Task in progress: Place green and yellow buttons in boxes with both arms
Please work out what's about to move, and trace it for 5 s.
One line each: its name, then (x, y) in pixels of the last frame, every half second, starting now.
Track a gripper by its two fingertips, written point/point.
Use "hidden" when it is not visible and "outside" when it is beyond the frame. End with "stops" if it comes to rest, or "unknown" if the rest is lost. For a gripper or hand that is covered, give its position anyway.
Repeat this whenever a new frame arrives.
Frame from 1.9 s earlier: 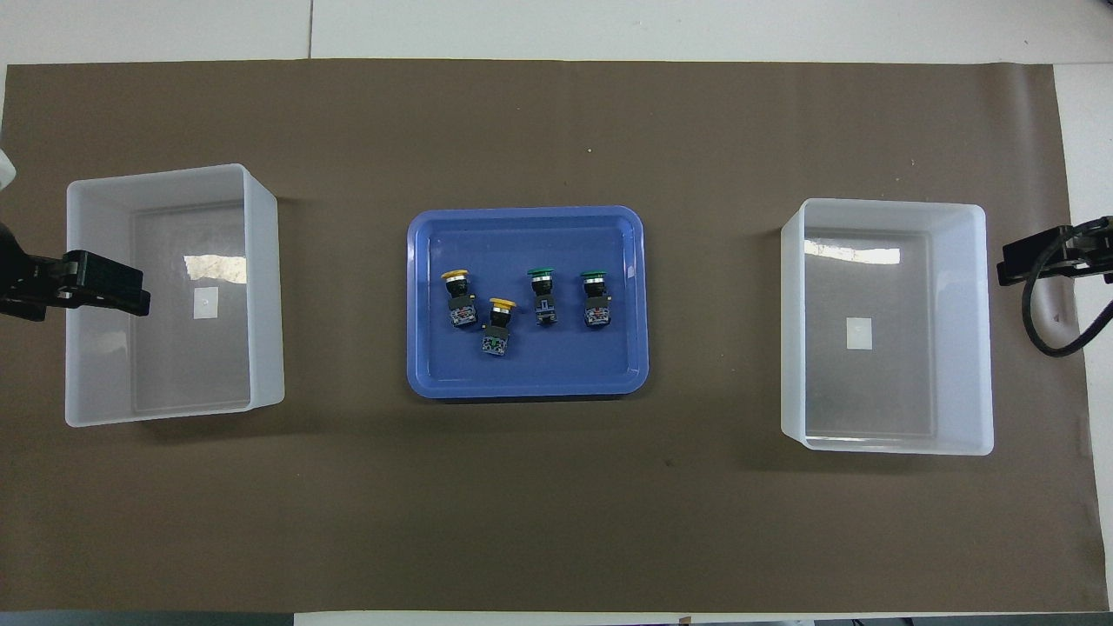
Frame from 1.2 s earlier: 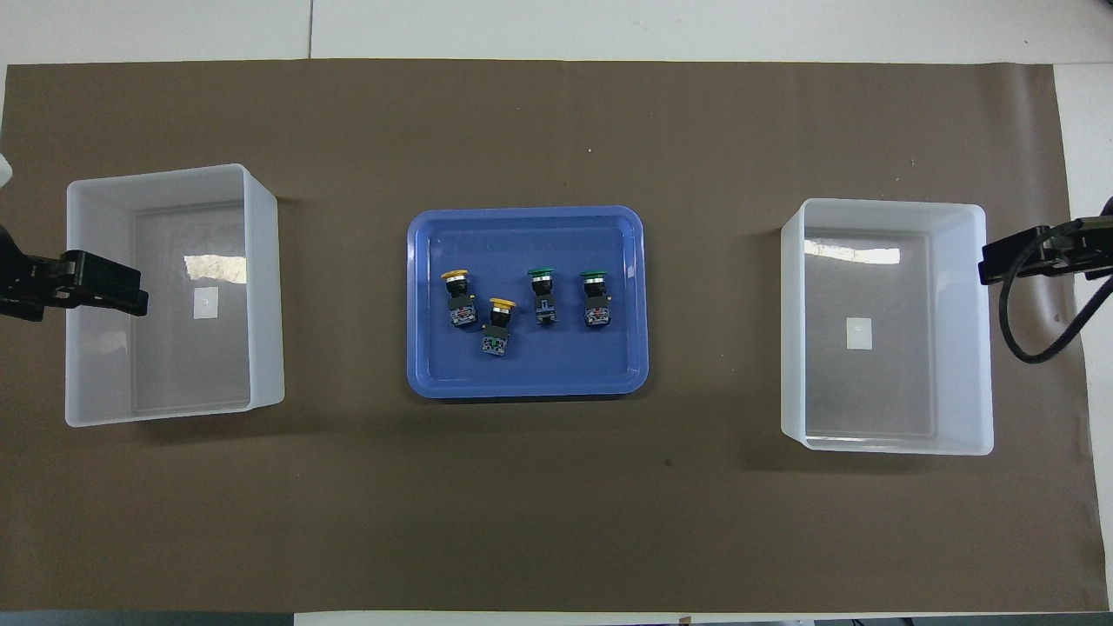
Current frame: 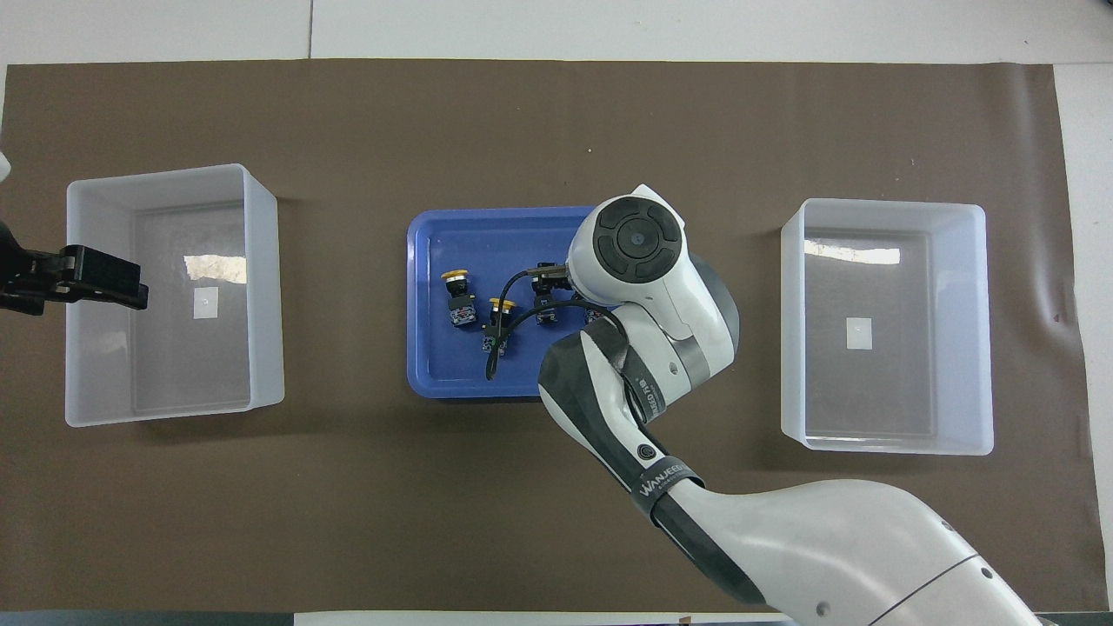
green button: hidden hidden hidden hidden (885, 287) (892, 317) (896, 327) (888, 328) (883, 329) (883, 329) hidden
yellow button: (497, 327) (497, 327) (497, 327) (497, 327) (497, 327) (497, 327) hidden hidden hidden hidden (429, 303)
robot's left gripper: (135, 297)/(37, 303) (122, 281)/(24, 289) (126, 277)/(28, 285) (267, 279)/(180, 280) (453, 297)/(380, 300) (520, 309)/(456, 310) (532, 326)/(476, 325) (528, 333)/(476, 332) (522, 338)/(481, 338) (515, 338)/(489, 338) (444, 312)/(411, 316)
robot's right gripper: (616, 277)/(562, 279) (621, 296)/(574, 298) (611, 299)/(585, 300) (668, 271)/(638, 271) (880, 278)/(850, 277) (905, 326)/(878, 323) (908, 331)/(881, 327) (936, 317)/(874, 312) (938, 290)/(869, 293) (894, 274)/(825, 288) (822, 272)/(752, 282)

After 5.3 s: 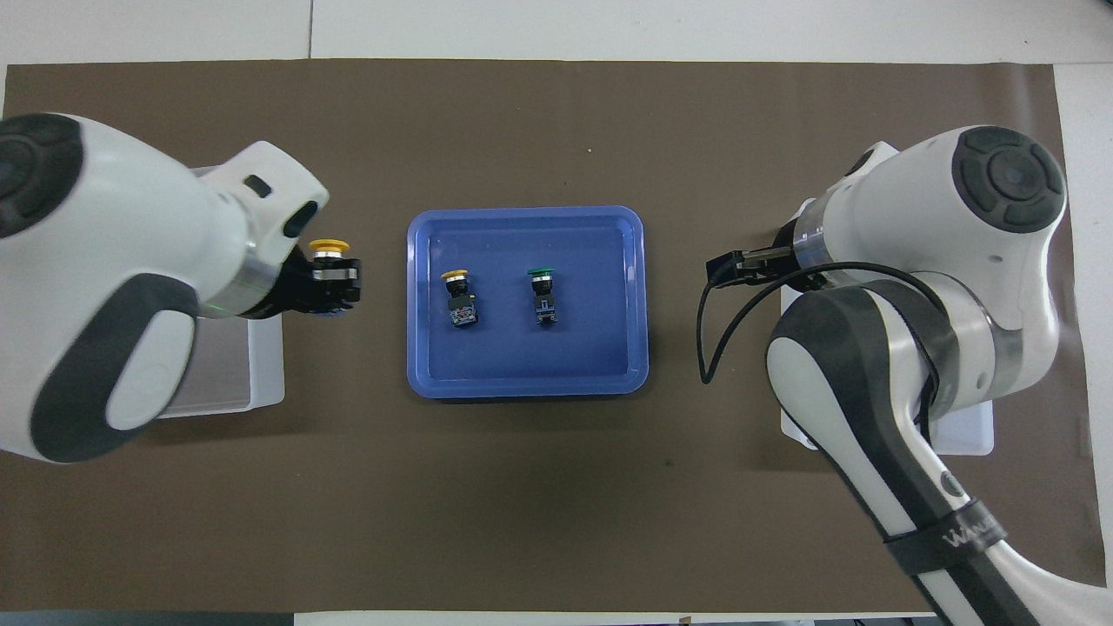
green button: (543, 296) hidden hidden (543, 295) (587, 283) (787, 252) (877, 282) (844, 310) (843, 329) stops
yellow button: (329, 278) (154, 303) (215, 326) (240, 329) (240, 329) (240, 329) (240, 329) hidden hidden hidden hidden
robot's left gripper: (245, 286)/(211, 290) (162, 317)/(134, 322) (238, 341)/(212, 343) (252, 340)/(227, 343) (254, 335)/(202, 340) (204, 268)/(126, 268) (424, 259)/(351, 272) (477, 275)/(417, 290) (492, 277)/(433, 294) (487, 282)/(429, 296) (478, 289)/(453, 295)
robot's right gripper: (734, 270)/(661, 273) (568, 300)/(503, 310) (572, 304)/(521, 311) (567, 317)/(529, 321) (582, 299)/(559, 300) (834, 284)/(807, 286) (883, 319)/(859, 323) (855, 341)/(834, 345) (872, 339)/(829, 346) (1005, 265)/(921, 278) (1068, 274)/(975, 286)

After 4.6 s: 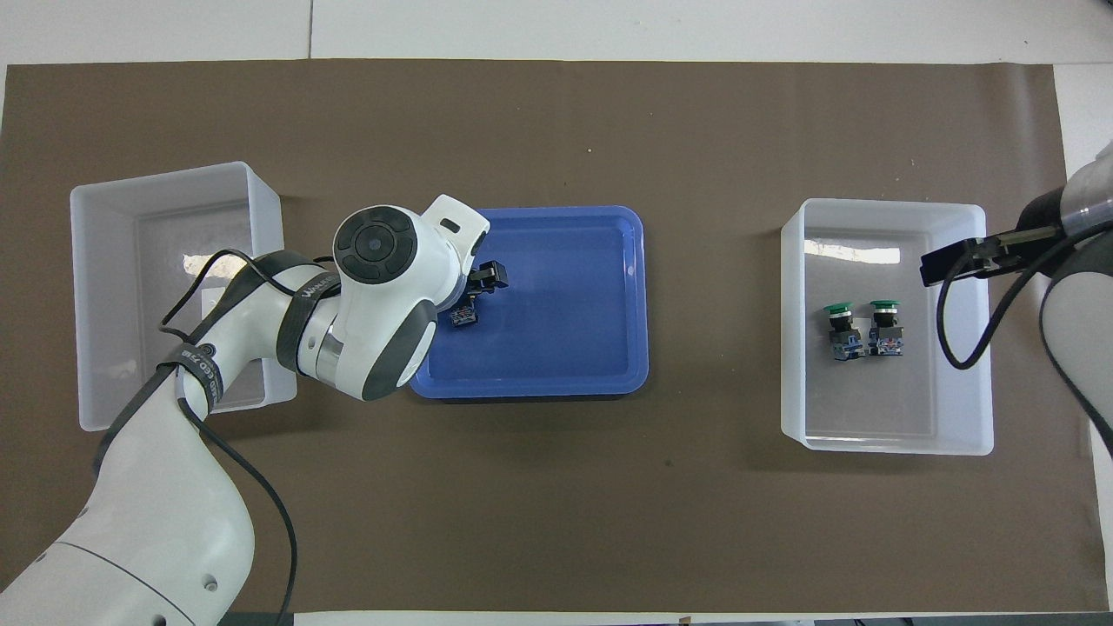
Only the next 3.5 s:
yellow button: (459, 297) (461, 295) (412, 282) (228, 269) (128, 291) (177, 316) (186, 320) (186, 320)
robot's left gripper: (483, 283)/(434, 296) (478, 289)/(453, 296) (426, 268)/(396, 278) (106, 253)/(71, 258) (153, 282)/(124, 285) (199, 315)/(173, 317) (208, 313)/(161, 316) (129, 253)/(49, 254)
robot's right gripper: (1045, 255)/(955, 268) (1077, 273)/(984, 284) (1095, 283)/(1001, 290) (1096, 282)/(1003, 290) (1103, 283)/(1009, 289) (1103, 283)/(1009, 289) outside/(1023, 288) outside/(1023, 287)

